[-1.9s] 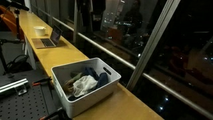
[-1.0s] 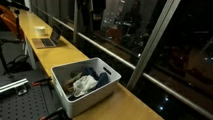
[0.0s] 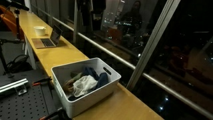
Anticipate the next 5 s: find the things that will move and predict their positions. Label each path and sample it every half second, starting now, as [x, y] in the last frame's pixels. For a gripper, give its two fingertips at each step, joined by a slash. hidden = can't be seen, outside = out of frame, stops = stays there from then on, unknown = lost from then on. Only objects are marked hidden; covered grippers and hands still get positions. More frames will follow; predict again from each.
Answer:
white towel: [85, 86] [85, 86] [85, 86] [85, 86] [84, 86] [83, 86] [82, 86] [81, 79] [80, 62] [77, 33] [69, 14]
dark blue cloth: [94, 82] [94, 82] [94, 82] [94, 82] [94, 82] [94, 83] [94, 83] [92, 83] [89, 77] [84, 63] [79, 41]
gripper: [97, 30]/[87, 26] [102, 29]/[91, 26] [111, 47]/[101, 42] [103, 70]/[95, 64] [97, 82]/[89, 76] [91, 86]/[86, 81] [89, 82]/[88, 81] [89, 75]/[87, 74] [88, 49]/[87, 49] [83, 18]/[81, 18] outside

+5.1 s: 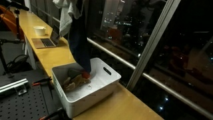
white towel: [68, 12] [66, 7] [63, 10] [67, 14] [79, 32] [77, 45] [69, 55] [63, 66] stops
dark blue cloth: [79, 37] [75, 30] [71, 28] [70, 35] [86, 48] [82, 56] [76, 59] stops
gripper: outside outside outside outside [84, 20]/[82, 20] [81, 36]/[79, 36] [73, 46]/[72, 46] [80, 46]/[74, 45] [96, 46]/[85, 45] [96, 61]/[85, 58] [81, 76]/[71, 70]

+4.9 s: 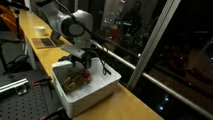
brown plush toy: [74, 84] [74, 84] [74, 84] [74, 84] [77, 77] [78, 58] [77, 40] [79, 51] [80, 59] stops
red plush radish with green leaves: [81, 74] [81, 74] [81, 74] [81, 74] [85, 73] [88, 72] [90, 72] stops
gripper: [85, 72]/[75, 68] [75, 81]/[65, 75] [75, 85]/[66, 79] [73, 87]/[68, 83] [78, 79]/[76, 78] [87, 56]/[85, 56] [79, 36]/[77, 36] [80, 41]/[74, 41] [87, 46]/[77, 45] [95, 56]/[85, 54] [100, 66]/[90, 62]

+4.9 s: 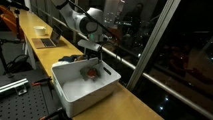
red plush radish with green leaves: [91, 72] [91, 72] [91, 72] [91, 72] [91, 73] [91, 73] [93, 69] [89, 52] [76, 39] [66, 44] [65, 54]
gripper: [99, 63]/[89, 60] [103, 66]/[94, 61] [103, 63]/[95, 57] [100, 66]/[92, 60] [99, 65]/[92, 60] [96, 65]/[94, 63] [98, 62]/[97, 61] [97, 41]/[96, 41] [77, 26]/[77, 26] [70, 29]/[67, 29] [75, 33]/[67, 32]

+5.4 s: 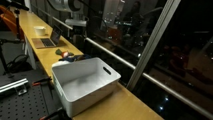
brown plush toy: [80, 59] [80, 59] [80, 59] [80, 59] [81, 59] [81, 59] [81, 59] [82, 59] [82, 58] [85, 54] [93, 45]
gripper: [83, 42]/[73, 42] [87, 53]/[77, 54] [88, 56]/[78, 56] [90, 59]/[81, 58] [90, 62]/[85, 61] [91, 61]/[84, 60] [91, 61]/[81, 60] [87, 65]/[80, 64] [85, 64]/[82, 63] [88, 49]/[87, 49] [98, 37]/[96, 37]

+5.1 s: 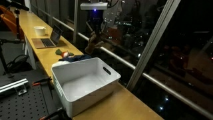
white towel: [63, 66] [63, 66] [63, 66] [63, 66] [63, 66] [63, 66] [63, 67] hidden [78, 55] [87, 35] [94, 21]
dark blue cloth: [75, 60] [75, 60] [75, 60] [75, 60] [75, 60] [76, 60] [77, 61] [78, 60] [81, 56] [88, 46] [93, 39]
brown plush toy: [94, 43] [91, 75] [89, 89] stops
gripper: [99, 37]/[97, 37] [103, 46]/[95, 45] [90, 36]/[77, 35] [77, 44]/[66, 44] [76, 56]/[66, 56] [77, 65]/[67, 65] [76, 67]/[70, 66] [77, 62]/[75, 61] [81, 48]/[79, 48] [91, 24]/[89, 24] outside

